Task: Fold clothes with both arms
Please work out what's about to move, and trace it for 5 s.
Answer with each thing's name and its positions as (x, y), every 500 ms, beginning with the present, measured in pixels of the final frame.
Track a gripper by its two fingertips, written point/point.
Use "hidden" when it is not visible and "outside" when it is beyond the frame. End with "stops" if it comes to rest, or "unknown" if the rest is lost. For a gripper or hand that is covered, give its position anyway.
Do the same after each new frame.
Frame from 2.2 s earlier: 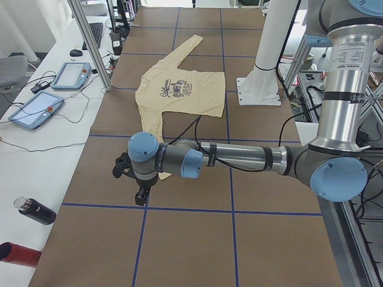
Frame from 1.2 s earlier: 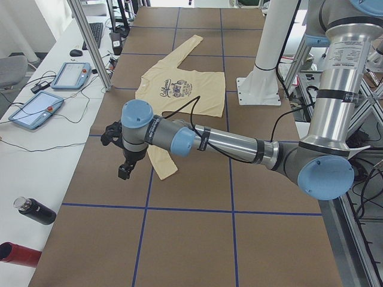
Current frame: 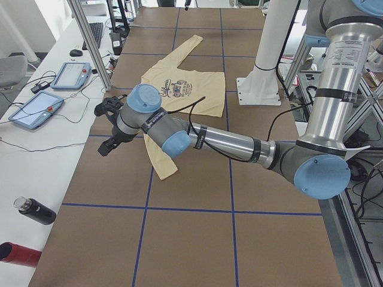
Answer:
robot's right gripper: (186, 12)/(185, 8) (192, 24)/(193, 20) (195, 30)/(195, 26) (194, 36)/(194, 33) (194, 38)/(195, 35) (195, 38)/(195, 35) (195, 38)/(195, 37) (194, 37)/(194, 37) (185, 31)/(185, 31) (167, 31)/(167, 31) (152, 52)/(152, 52)

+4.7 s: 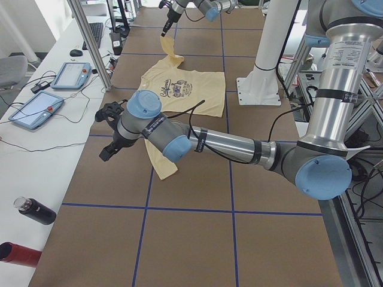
robot's left gripper: (106, 158)/(124, 144) (106, 161)/(124, 147) (107, 163)/(124, 149) (107, 165)/(124, 150) (118, 157)/(135, 144) (135, 151)/(148, 140) (152, 153)/(164, 143) (165, 160)/(175, 150) (167, 170)/(175, 162) (171, 172)/(177, 166) (174, 170)/(176, 169)
robot's right gripper: (162, 37)/(162, 37) (148, 59)/(148, 59) (145, 76)/(145, 76) (144, 82)/(148, 78) (143, 68)/(151, 61) (157, 43)/(160, 36) (168, 23)/(168, 16) (176, 16)/(175, 10) stops

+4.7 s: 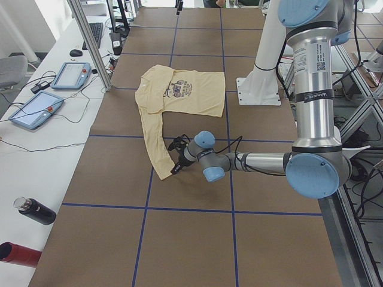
yellow long-sleeve printed shirt: (174, 100) (175, 99) (175, 98) (176, 96) (178, 93) (178, 92) stops
robot's left gripper: (172, 173)/(177, 167) (175, 168)/(175, 168) (174, 152)/(175, 152) (159, 114)/(159, 114) (152, 73)/(152, 73) (152, 50)/(152, 50) (158, 54)/(158, 54) (165, 48)/(166, 44) (166, 55)/(170, 46) (171, 80)/(178, 71) (182, 105)/(189, 94)
robot's right gripper: (178, 16)/(176, 9) (177, 16)/(176, 9) (177, 16)/(176, 10) (177, 16)/(176, 10) (177, 16)/(176, 9) (176, 15)/(175, 9) (175, 15)/(174, 9) (175, 16)/(174, 10) (173, 20)/(173, 15) (176, 36)/(177, 31) (194, 52)/(196, 47)

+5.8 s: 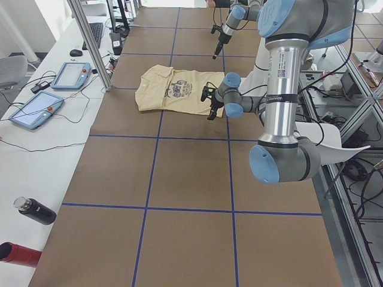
robot's left gripper: (208, 119)/(211, 108) (214, 112)/(216, 105) (215, 114)/(217, 108) (216, 116)/(217, 110) (217, 117)/(218, 112) (218, 118)/(219, 113) (219, 114)/(219, 114) (220, 110)/(220, 110) stops
robot's right gripper: (213, 60)/(215, 54) (213, 60)/(215, 55) (213, 60)/(215, 55) (214, 60)/(215, 55) (214, 60)/(215, 55) (214, 60)/(216, 55) (215, 61)/(216, 56) (219, 68)/(220, 63) (222, 73)/(223, 70) stops

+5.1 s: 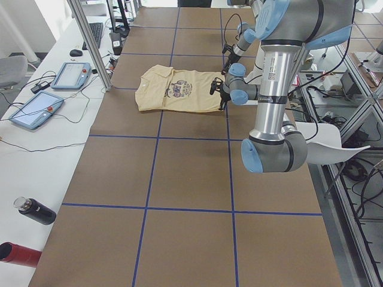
yellow long-sleeve printed shirt: (180, 90) (184, 88) (189, 85) (194, 87) (198, 92) (192, 92) (188, 93) stops
robot's left gripper: (220, 110)/(220, 110) (220, 108)/(220, 108) (227, 90)/(228, 90) (244, 75)/(244, 75) (229, 84)/(229, 84) (198, 88)/(198, 88) (181, 89)/(181, 89) (168, 106)/(169, 106) (166, 109)/(167, 108) (175, 108)/(179, 97) (197, 109)/(200, 98)
robot's right gripper: (222, 75)/(222, 73) (220, 73)/(220, 73) (222, 60)/(222, 60) (234, 45)/(234, 45) (222, 53)/(222, 53) (199, 54)/(199, 54) (184, 53)/(184, 53) (172, 64)/(172, 64) (169, 68)/(170, 65) (167, 60)/(170, 54) (169, 51)/(170, 45)

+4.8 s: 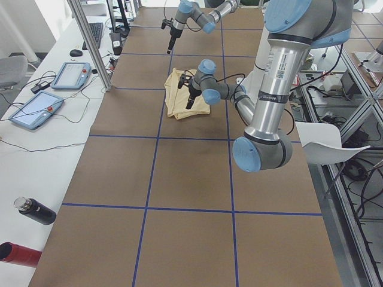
yellow long-sleeve printed shirt: (187, 94) (187, 94) (187, 94) (187, 94) (186, 95) (178, 99) (166, 107) (159, 112) stops
robot's left gripper: (188, 109)/(192, 97) (202, 112)/(205, 100) (205, 114)/(207, 104) (206, 113)/(207, 107) (202, 111)/(202, 111) (170, 121)/(170, 121) (131, 121)/(131, 121) (118, 119)/(123, 116) (120, 121)/(130, 114) stops
robot's right gripper: (168, 54)/(170, 48) (169, 49)/(170, 44) (169, 49)/(170, 44) (169, 49)/(170, 44) (169, 49)/(170, 44) (169, 50)/(170, 44) (169, 50)/(170, 44) (169, 53)/(171, 48) (166, 76)/(170, 70) (170, 92)/(173, 88) (172, 94)/(173, 92)

